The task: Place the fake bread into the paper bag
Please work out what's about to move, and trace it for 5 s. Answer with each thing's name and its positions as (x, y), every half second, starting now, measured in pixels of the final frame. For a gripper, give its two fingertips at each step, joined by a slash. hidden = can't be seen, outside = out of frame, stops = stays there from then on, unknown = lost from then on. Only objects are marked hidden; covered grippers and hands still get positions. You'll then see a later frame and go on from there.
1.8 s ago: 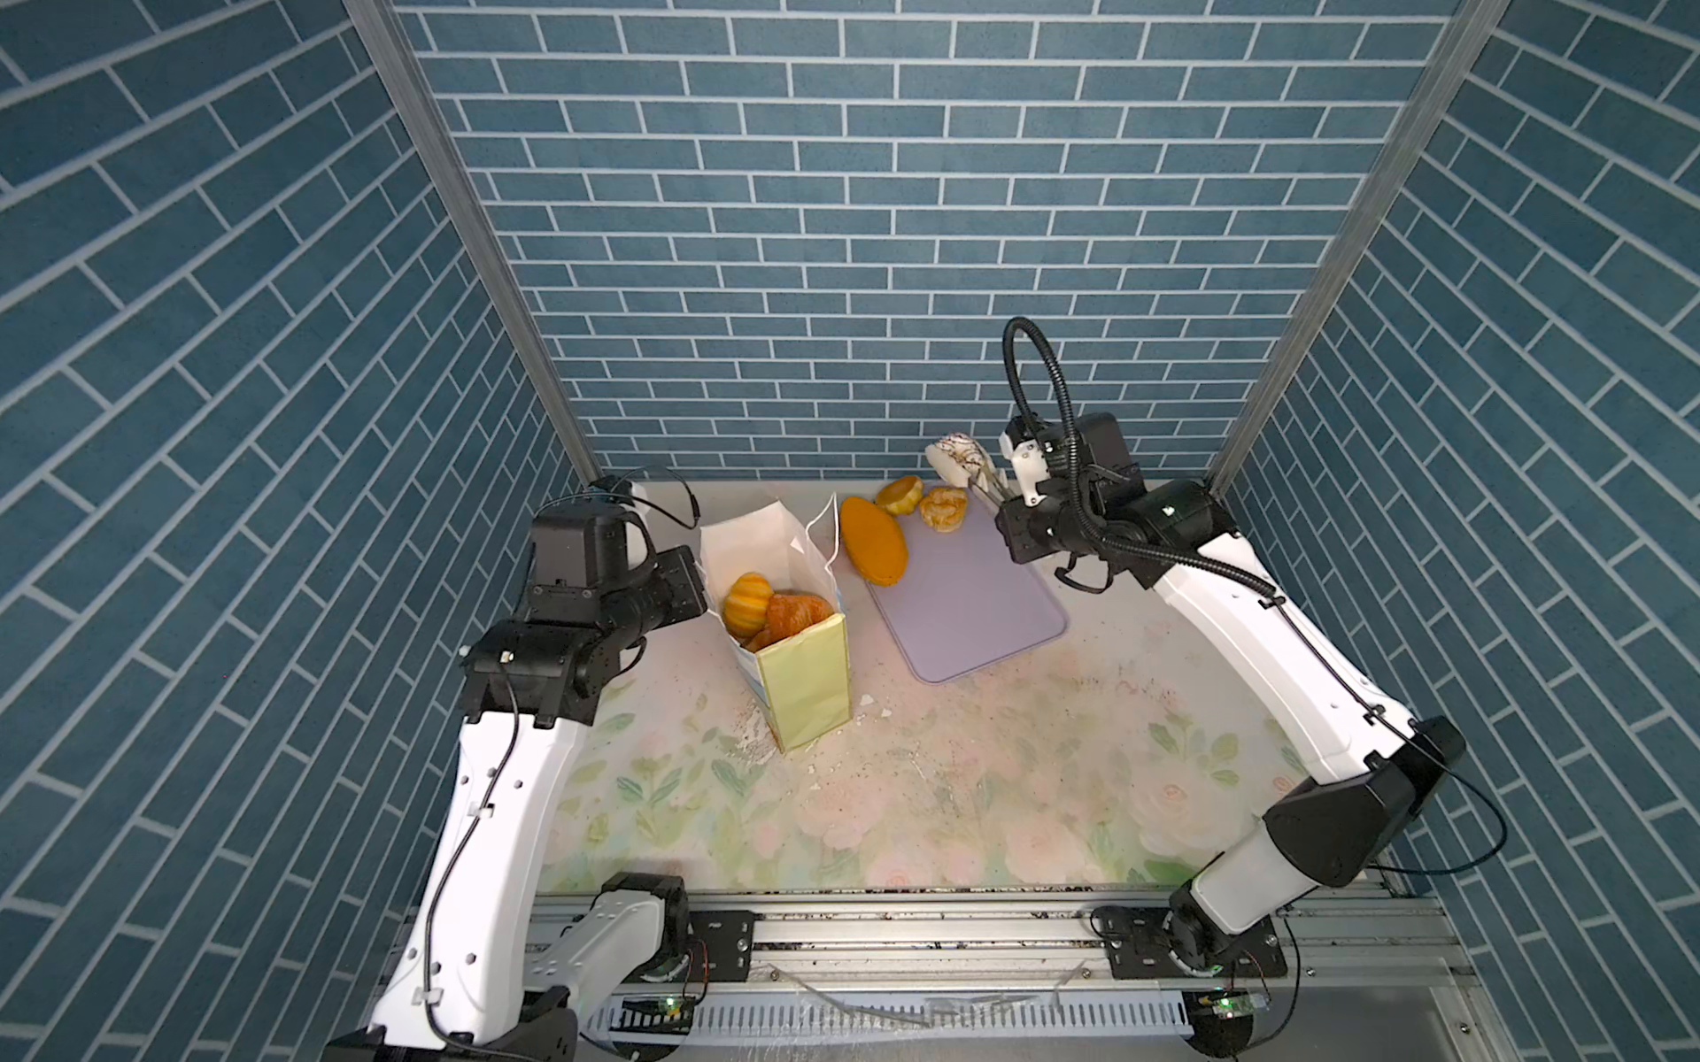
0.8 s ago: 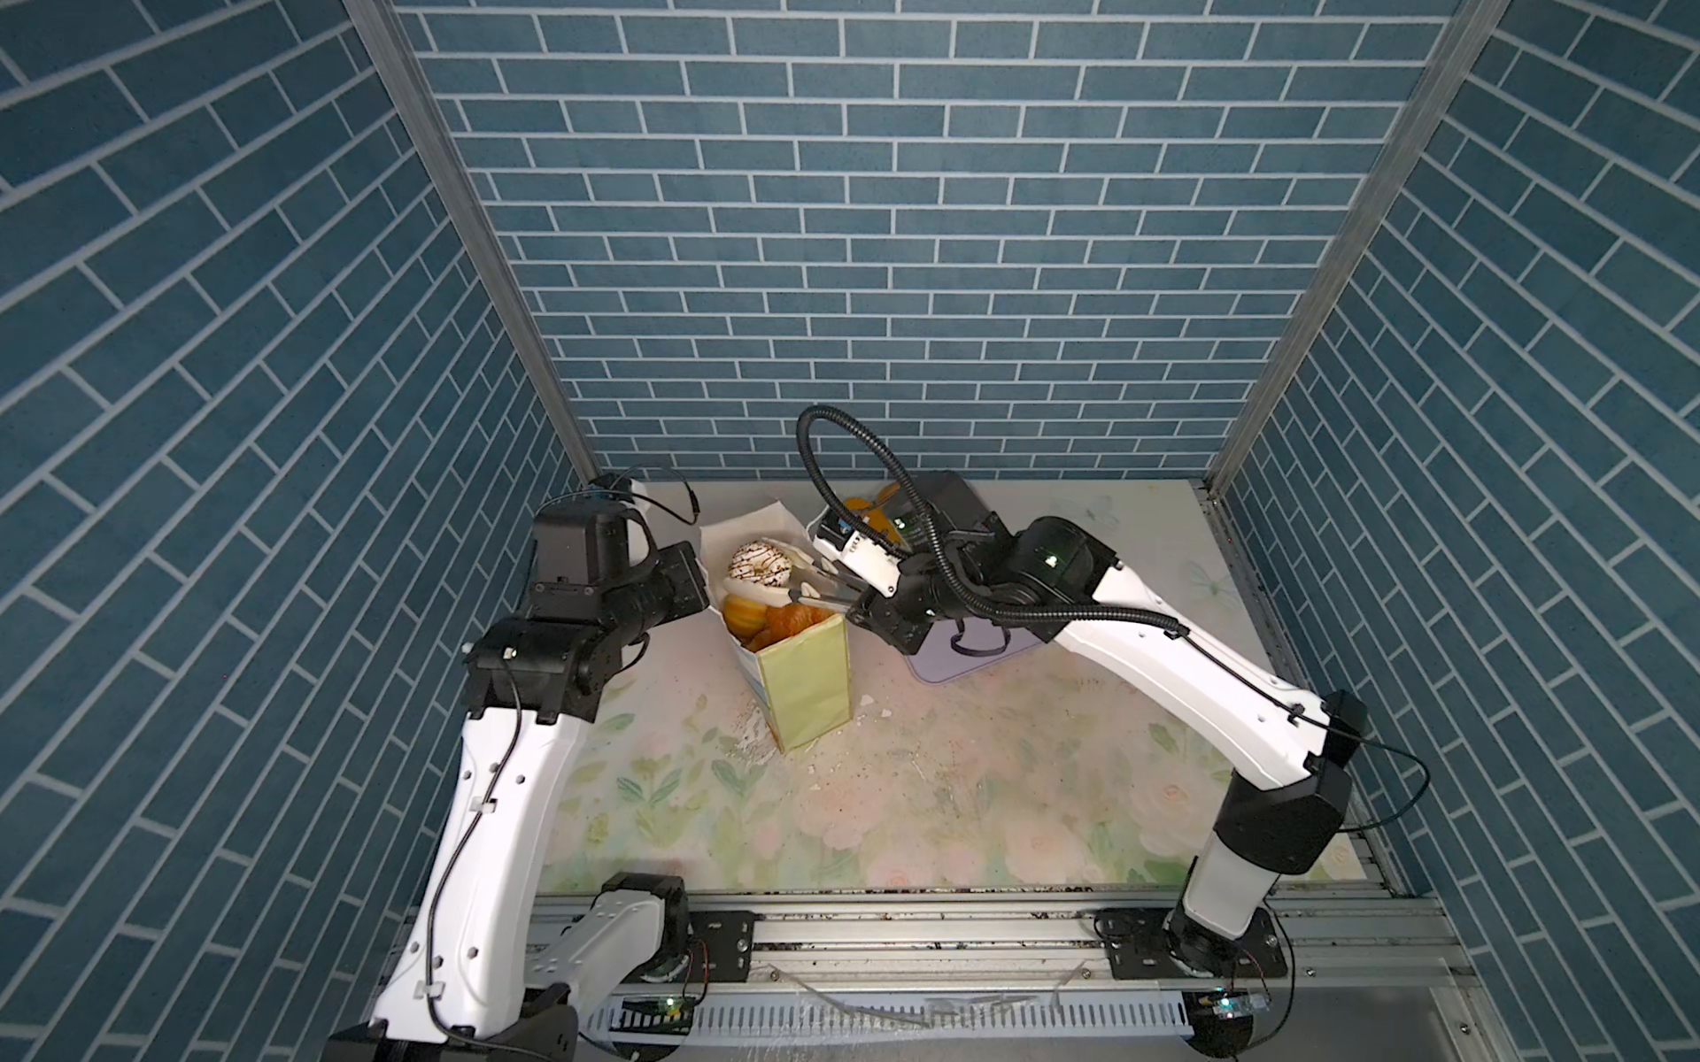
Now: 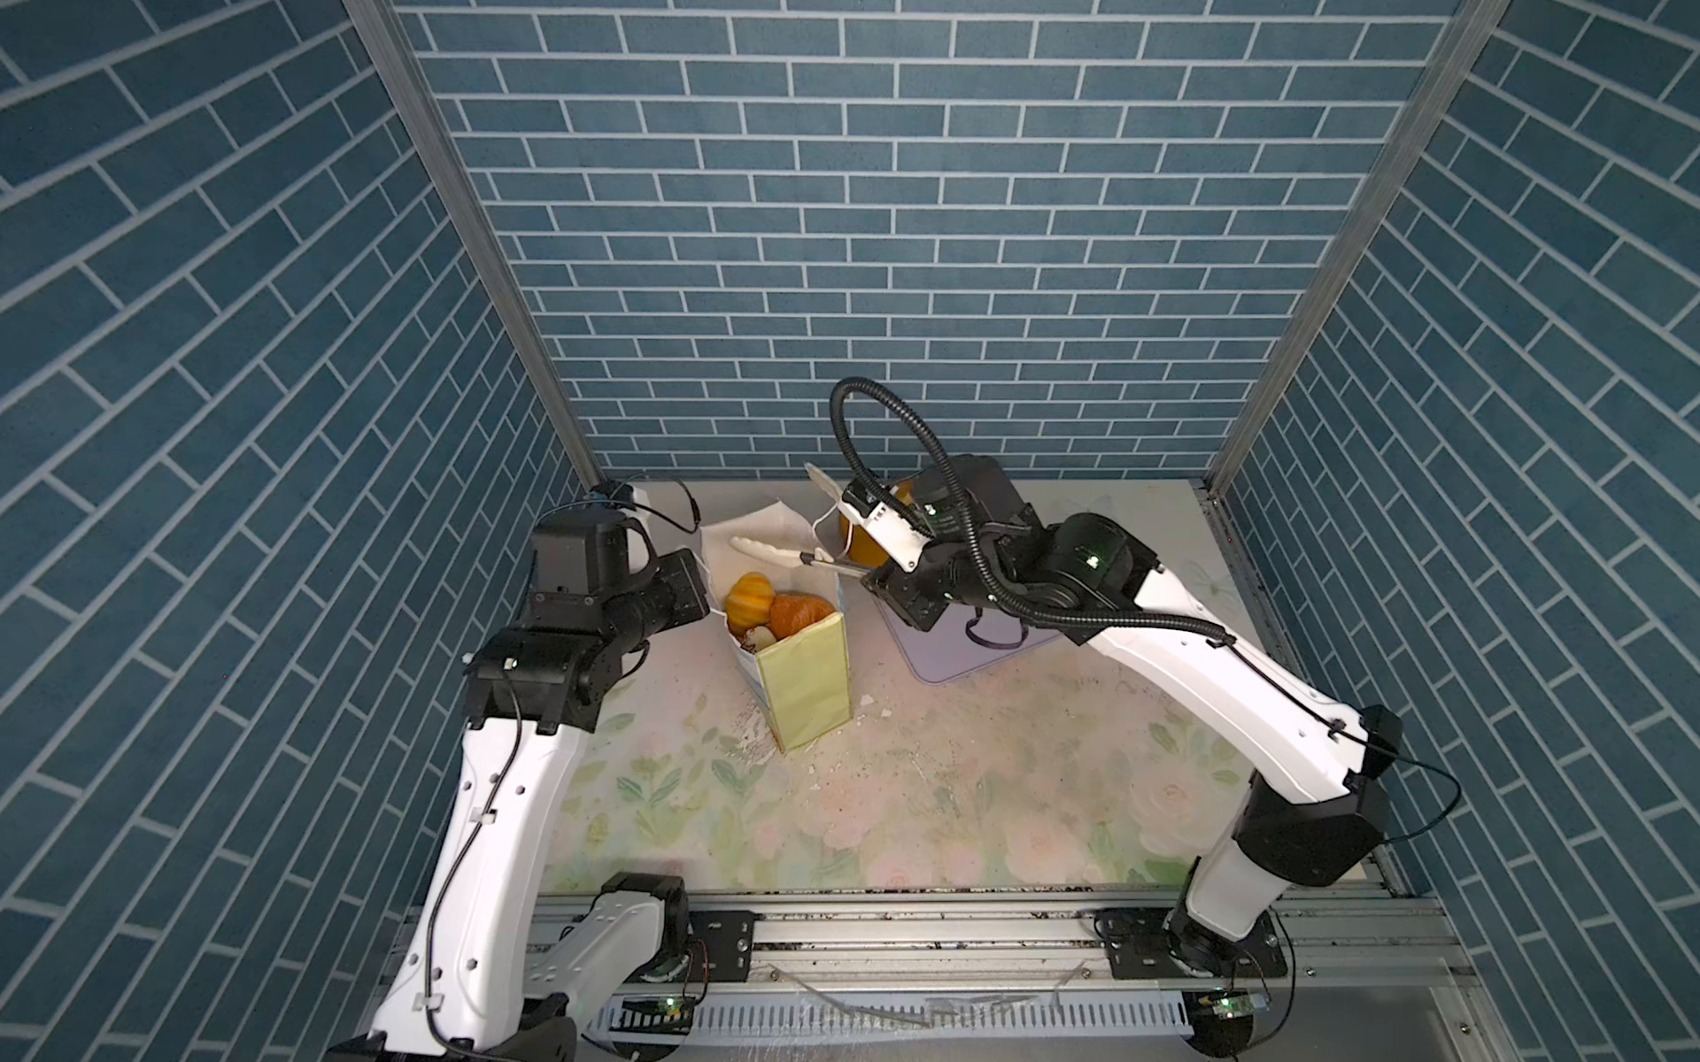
large orange oval loaf: (871, 539) (871, 539) (871, 539) (874, 539) (874, 539) (874, 539) (876, 539) (883, 537) (899, 555) (908, 562) (913, 564)
white-tipped metal tongs: (831, 542) (991, 441) (940, 531) (940, 589) (943, 592) (945, 594) (948, 597) (955, 597) (975, 608) (989, 623) (999, 638)
robot's right gripper: (867, 580)/(895, 547) (996, 471)/(1036, 456) (956, 547)/(986, 536) (915, 541)/(947, 530) (938, 595)/(972, 582) (969, 610)/(999, 591) (965, 624)/(989, 606) (972, 627)/(987, 614) (1008, 636)/(1021, 622) (1026, 662)/(1047, 641) (1041, 664)/(1066, 648)

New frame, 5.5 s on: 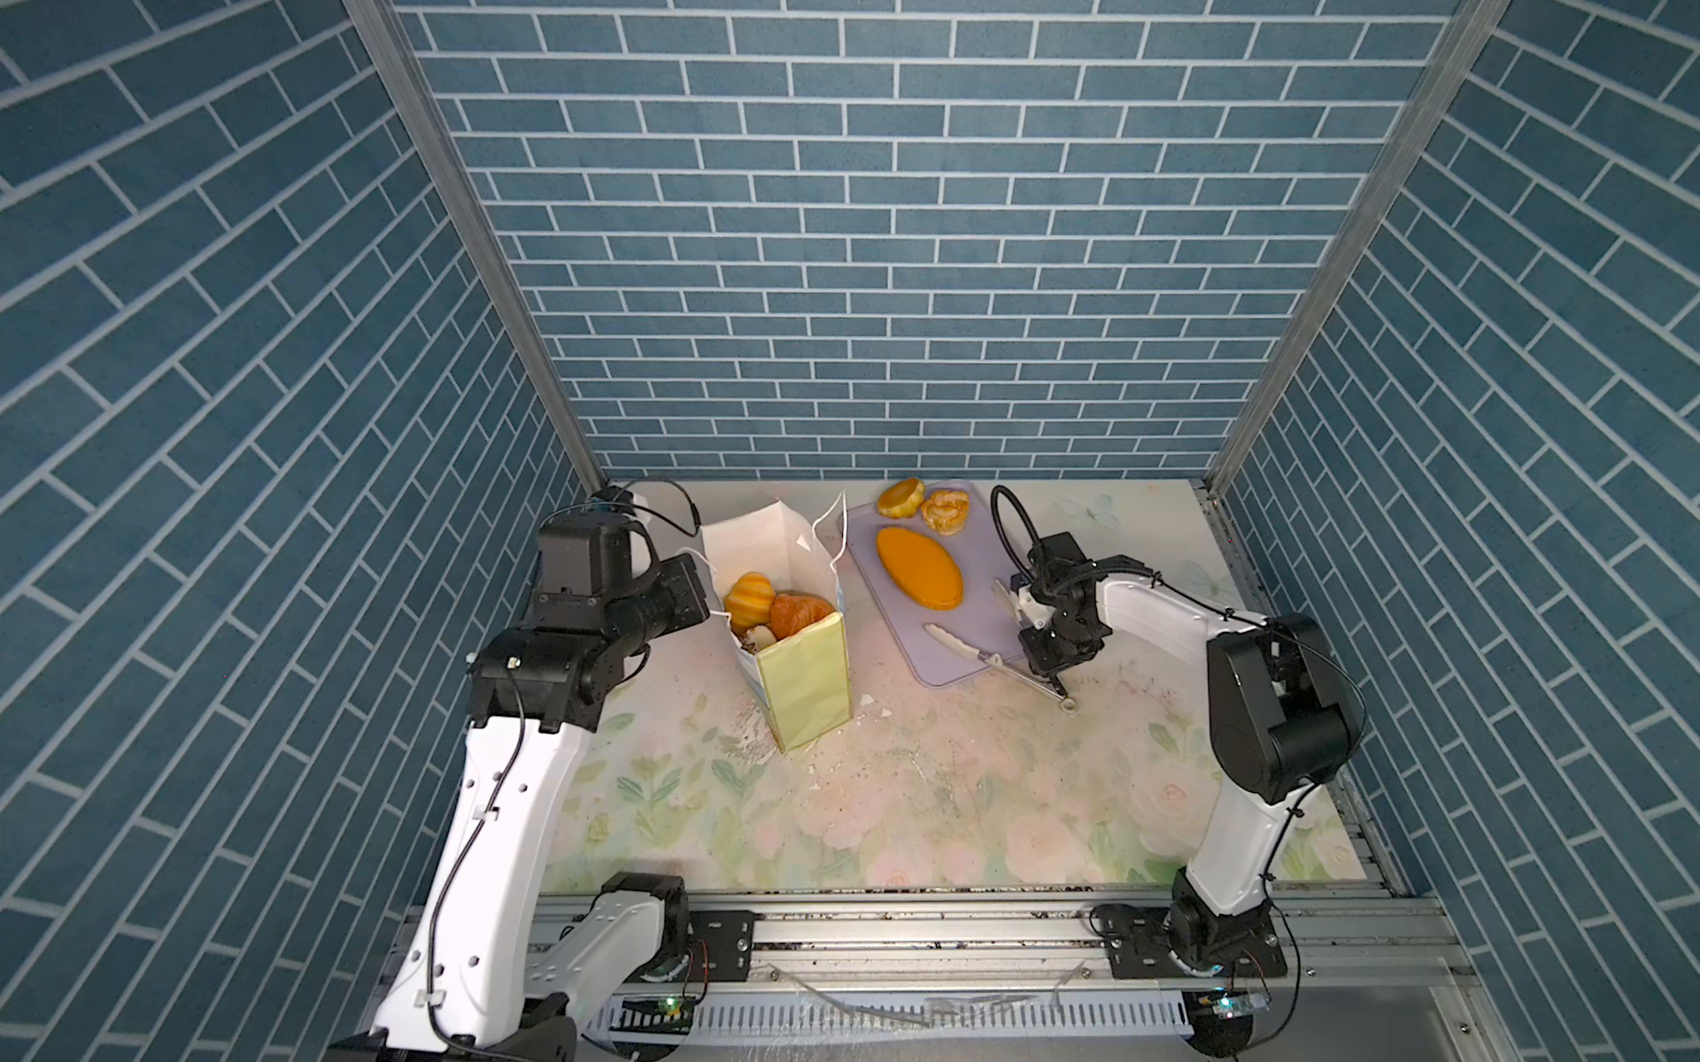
white-tipped metal tongs: (1009, 653) (1009, 653) (1011, 653) (1046, 636) (1082, 638) (1116, 645) stops
robot's right gripper: (1034, 670)/(1052, 663) (1047, 660)/(1057, 656) (1039, 665)/(1049, 661) (1067, 654)/(1073, 652) (1144, 668)/(1150, 668) (1140, 659)/(1171, 663) (1124, 672)/(1157, 671) stops

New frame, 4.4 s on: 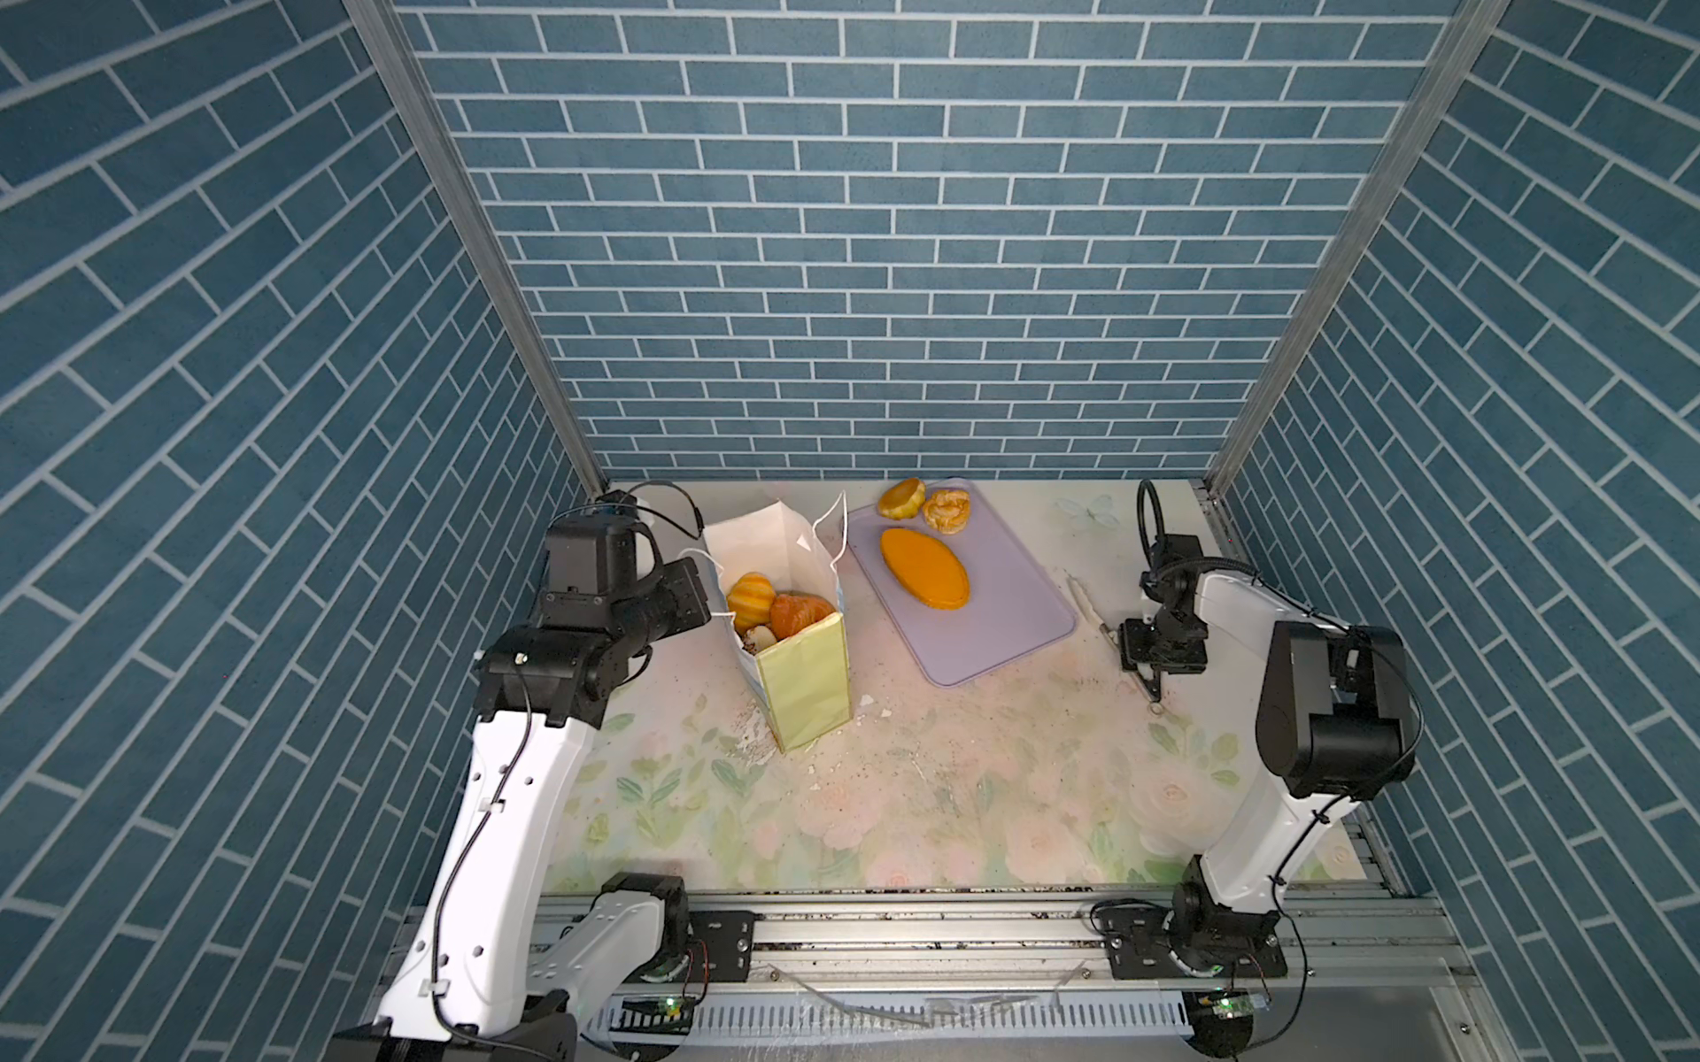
large orange oval loaf: (924, 566) (924, 566) (924, 566) (924, 566) (924, 566) (924, 566) (924, 566) (924, 566) (924, 567) (932, 562) (945, 448)
white-tipped metal tongs: (1118, 643) (1118, 643) (1118, 643) (1138, 633) (1135, 600) (1092, 560) (991, 551) (960, 560) (956, 567) (964, 570) (980, 485)
robot's right gripper: (1126, 668)/(1167, 671) (1122, 672)/(1159, 672) (1123, 673)/(1159, 672) (1132, 671)/(1156, 670) (1144, 615)/(1173, 616) (1094, 574)/(1123, 568) (999, 566)/(1023, 555) (974, 577)/(997, 562) (966, 591)/(987, 577) (978, 593)/(997, 580) (1010, 513)/(1034, 500)

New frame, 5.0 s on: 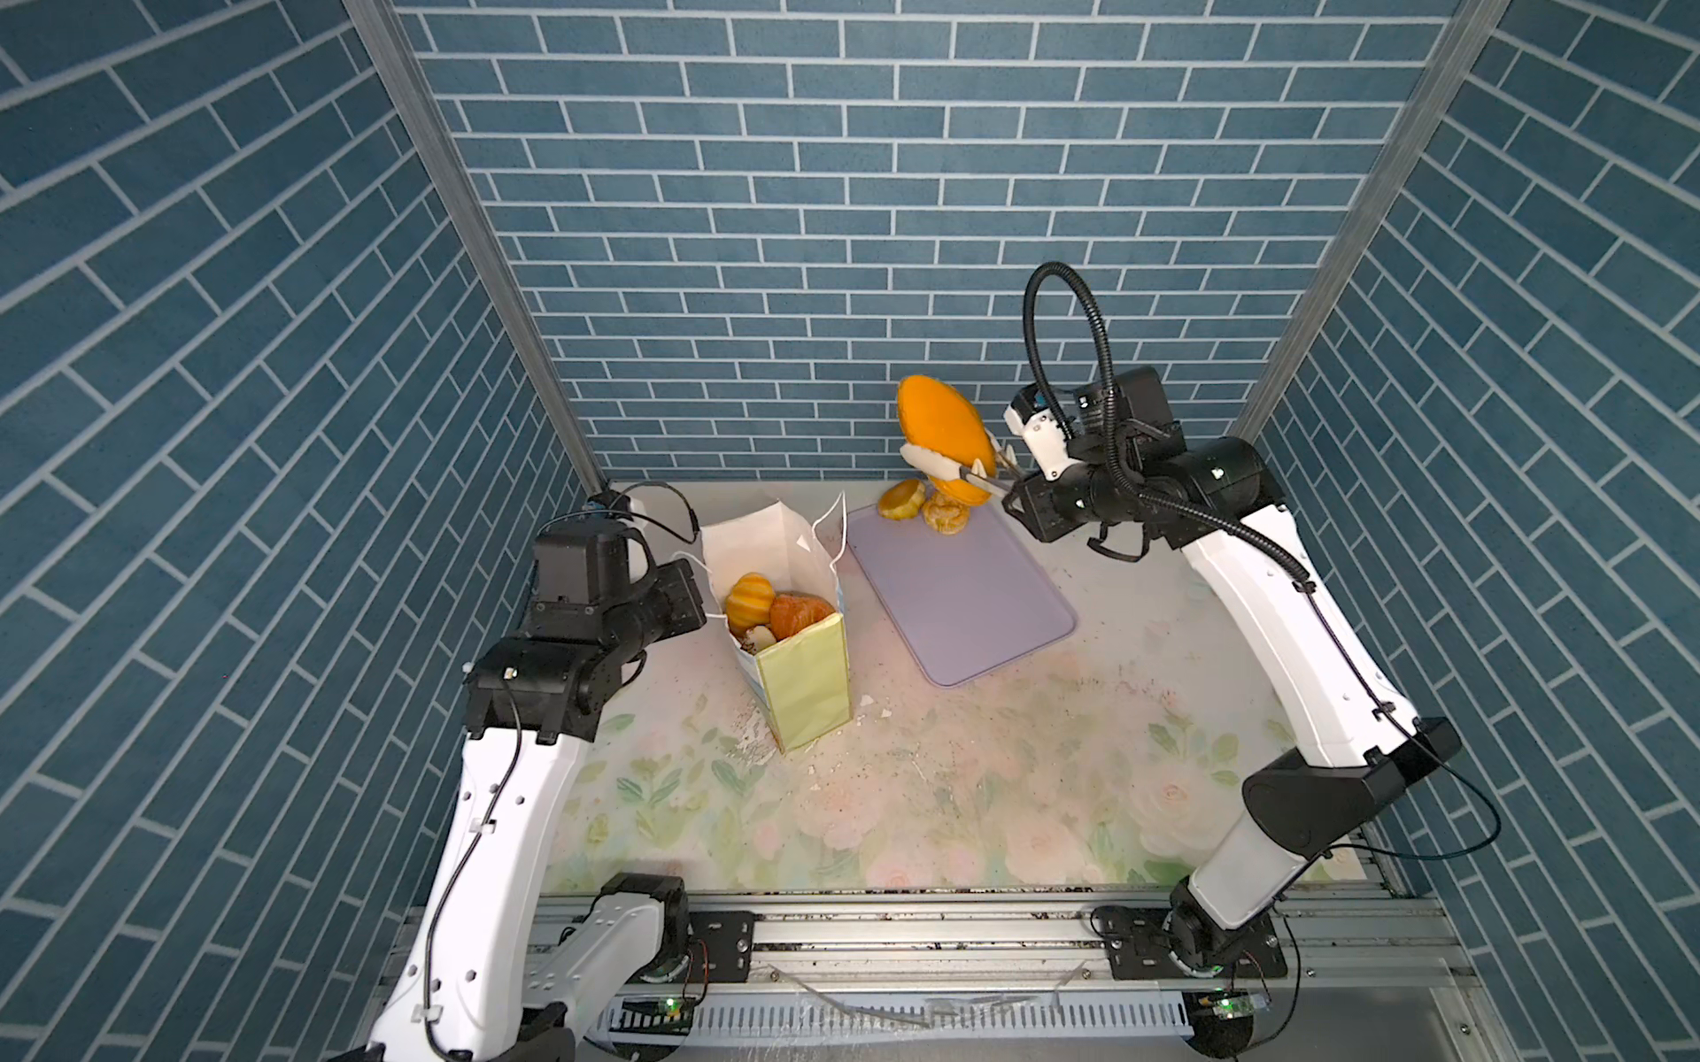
large orange oval loaf: (946, 438) (798, 476) (769, 529) (774, 564) stops
white-tipped metal tongs: (980, 478) (844, 515) (815, 559) (816, 547) (869, 487) (954, 438) (964, 470) (939, 498) (935, 510) (943, 519) (955, 502)
robot's right gripper: (1006, 505)/(1031, 492) (887, 531)/(909, 507) (860, 586)/(879, 563) (854, 583)/(880, 554) (861, 529)/(887, 504) (1001, 453)/(1032, 441) (963, 501)/(989, 494) (943, 505)/(966, 500) (937, 529)/(951, 526) (941, 543)/(954, 541) (975, 535)/(988, 532)

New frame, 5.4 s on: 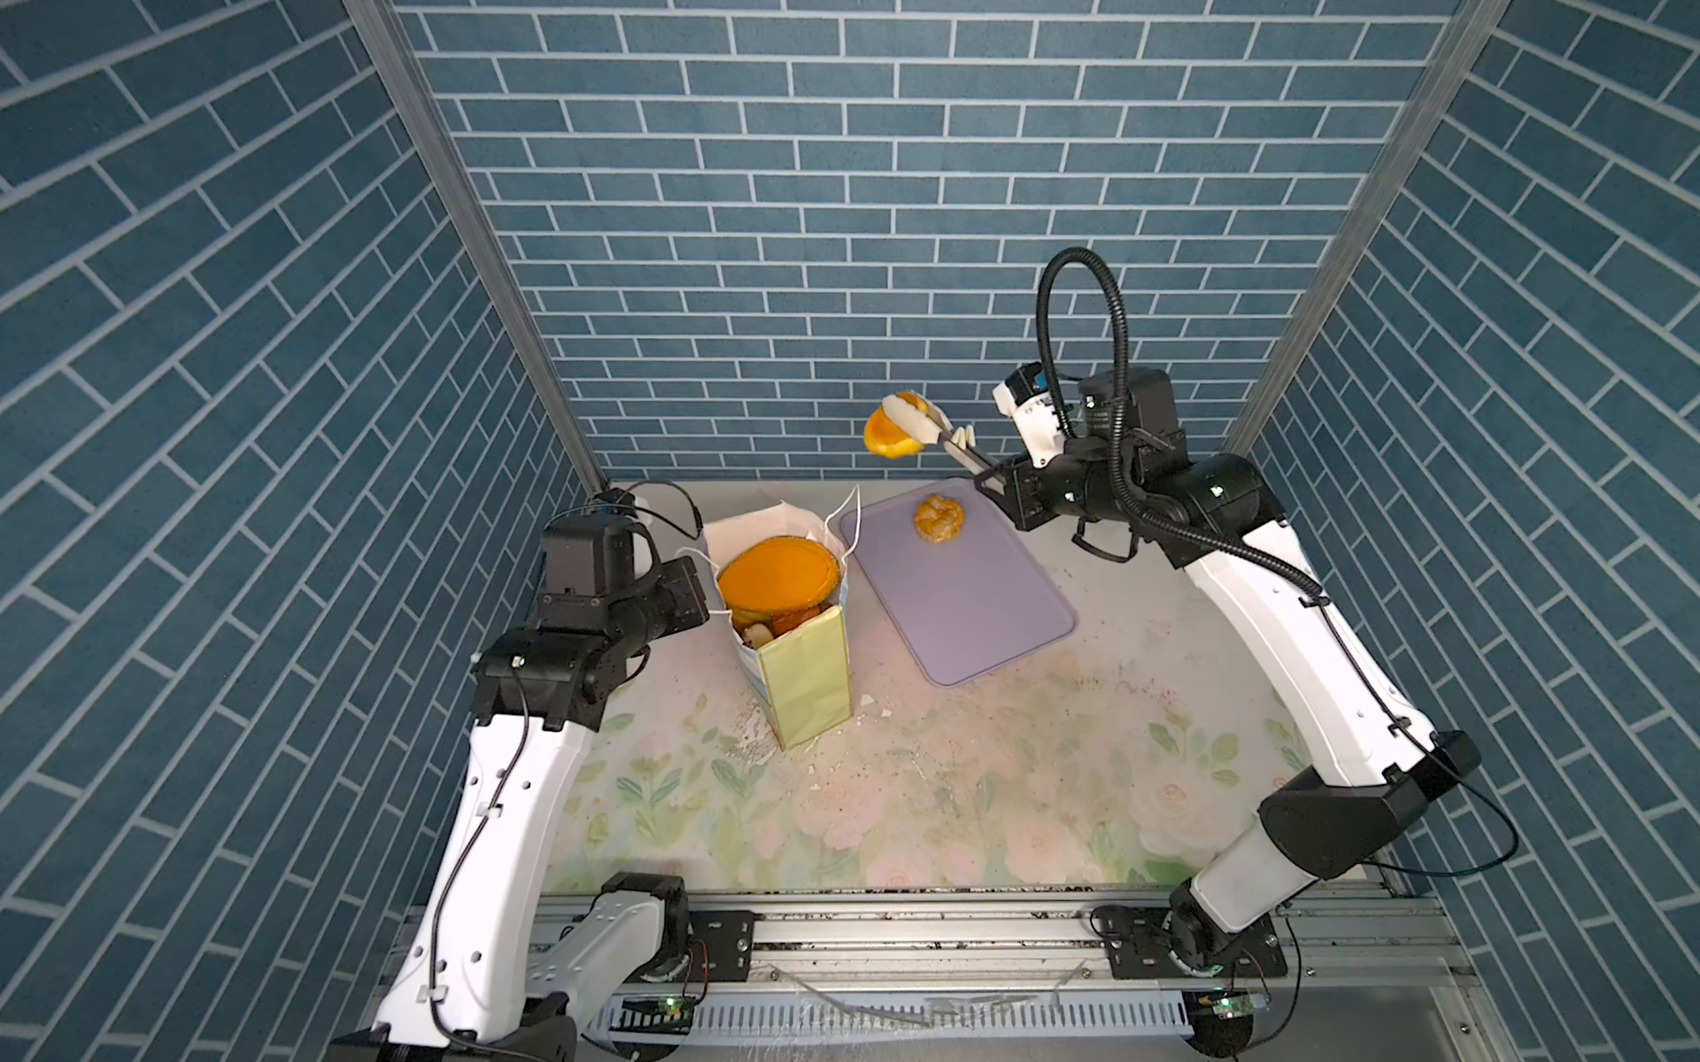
small yellow bun: (898, 425) (765, 512) (760, 624) hidden hidden hidden hidden hidden hidden hidden hidden
golden knotted roll: (938, 518) hidden hidden (938, 518) (938, 518) (938, 518) (941, 514) (954, 482) (947, 427) (842, 481) (775, 583)
white-tipped metal tongs: (959, 451) (829, 515) (821, 536) (911, 433) (1001, 496) (983, 536) (975, 538) (986, 515) (991, 474) (900, 522) (843, 561)
robot's right gripper: (977, 483)/(991, 476) (878, 543)/(888, 528) (865, 565)/(884, 537) (933, 466)/(959, 448) (1009, 516)/(1037, 507) (991, 557)/(1020, 551) (967, 557)/(992, 549) (979, 568)/(997, 562) (1018, 502)/(1039, 493) (914, 548)/(929, 528) (881, 598)/(901, 565)

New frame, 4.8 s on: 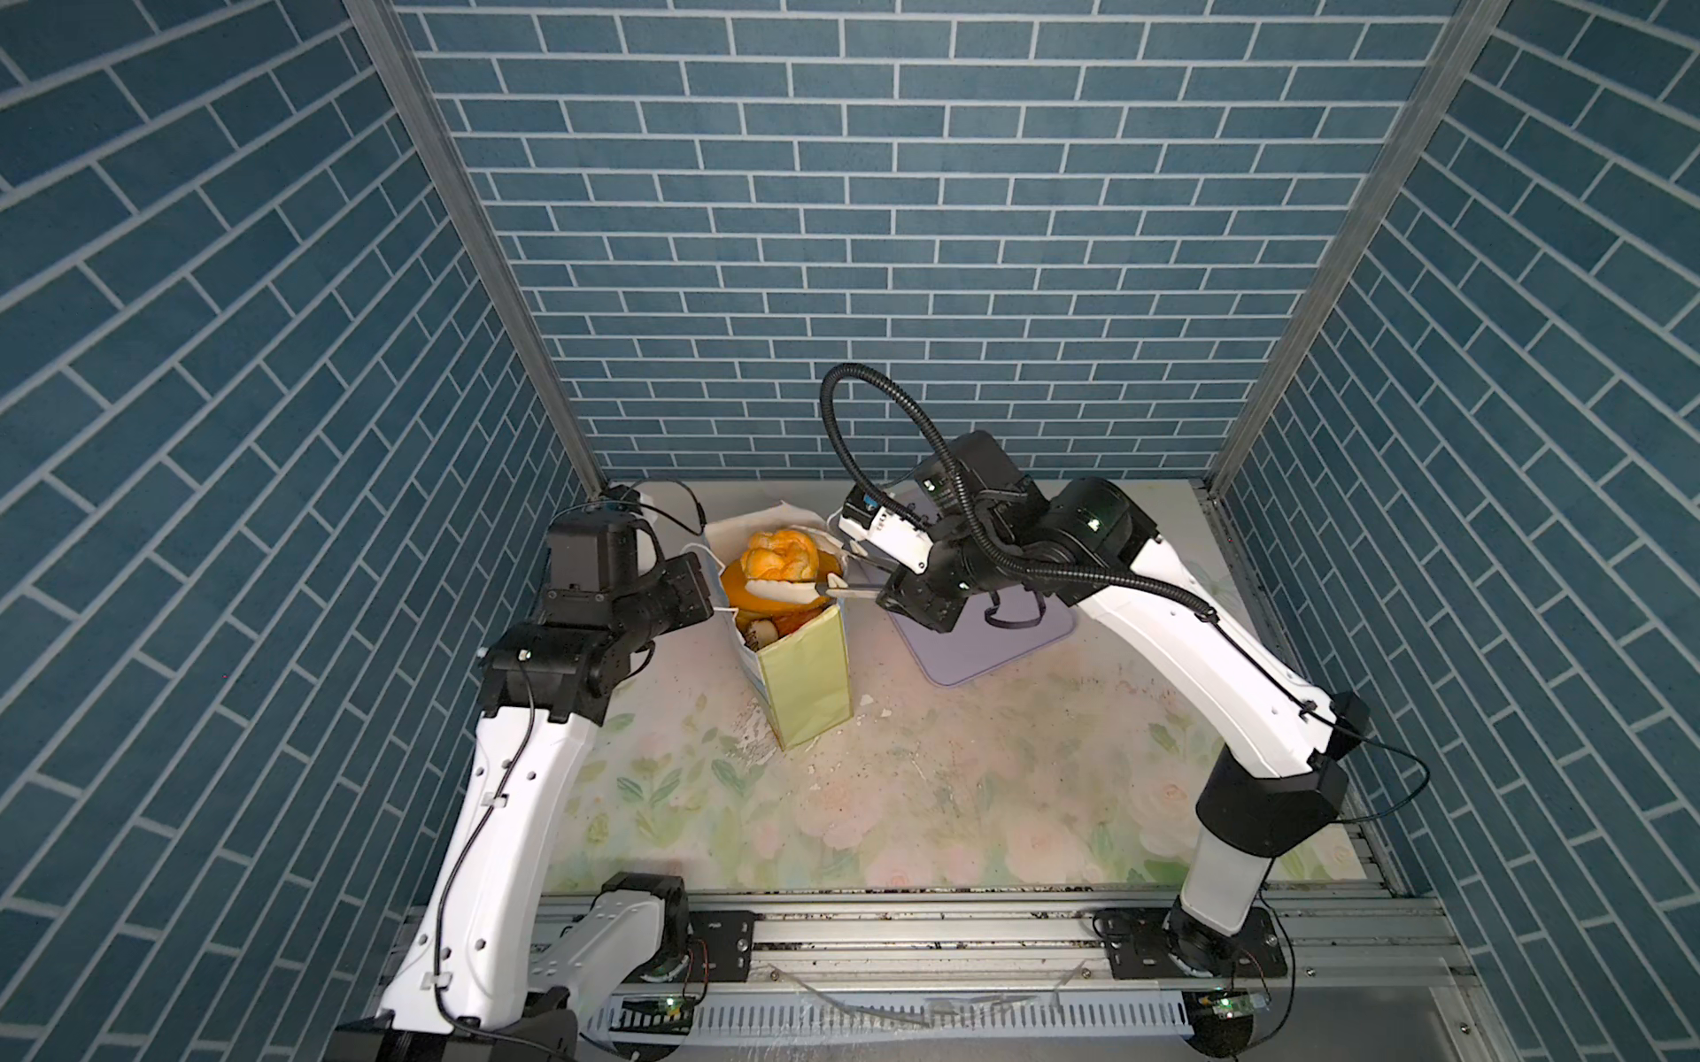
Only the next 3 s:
golden knotted roll: (781, 560) (765, 616) stops
white-tipped metal tongs: (837, 587) (853, 523) (1121, 496) (1127, 580) (1131, 613) stops
robot's left gripper: (699, 576)/(699, 575) (683, 573)/(702, 568) (543, 565)/(607, 544) (536, 612)/(596, 588) (582, 664)/(635, 643) (638, 650)/(689, 642) (643, 645)/(697, 636)
robot's right gripper: (883, 600)/(900, 571) (895, 550)/(918, 520) (1120, 519)/(1155, 513) (1127, 613)/(1166, 611) (1133, 608)/(1199, 612) (1119, 616)/(1183, 618) (1126, 631)/(1190, 636)

